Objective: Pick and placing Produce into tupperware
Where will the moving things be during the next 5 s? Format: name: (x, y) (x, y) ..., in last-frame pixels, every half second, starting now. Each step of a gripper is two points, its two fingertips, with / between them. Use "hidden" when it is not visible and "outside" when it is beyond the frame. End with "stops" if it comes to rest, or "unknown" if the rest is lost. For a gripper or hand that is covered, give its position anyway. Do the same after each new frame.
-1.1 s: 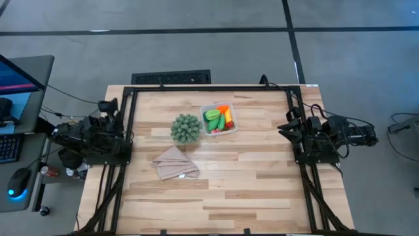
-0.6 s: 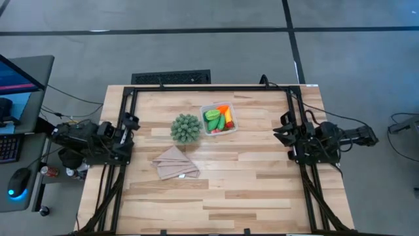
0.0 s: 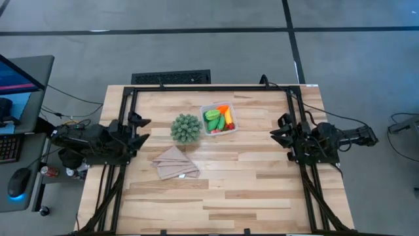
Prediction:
robot's left gripper: (152, 122)/(150, 135) (159, 126)/(160, 140) (164, 136)/(163, 150) (163, 130)/(164, 144) (164, 134)/(163, 148) stops
robot's right gripper: (271, 135)/(270, 132) (264, 141)/(264, 138) (262, 144)/(262, 141) stops

